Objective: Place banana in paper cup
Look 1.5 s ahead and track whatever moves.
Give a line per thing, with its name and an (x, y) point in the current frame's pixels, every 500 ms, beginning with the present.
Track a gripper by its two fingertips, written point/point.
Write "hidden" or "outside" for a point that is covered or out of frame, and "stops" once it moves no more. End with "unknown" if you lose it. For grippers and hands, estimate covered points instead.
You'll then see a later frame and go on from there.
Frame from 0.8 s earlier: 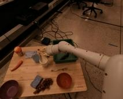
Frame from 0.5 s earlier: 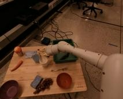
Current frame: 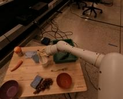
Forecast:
peeled banana: (42, 53) (42, 55) (43, 57) (43, 59)
robot's right gripper: (40, 55)/(40, 52) (39, 59)/(39, 49) (41, 61)/(40, 48) (41, 61)/(41, 47)

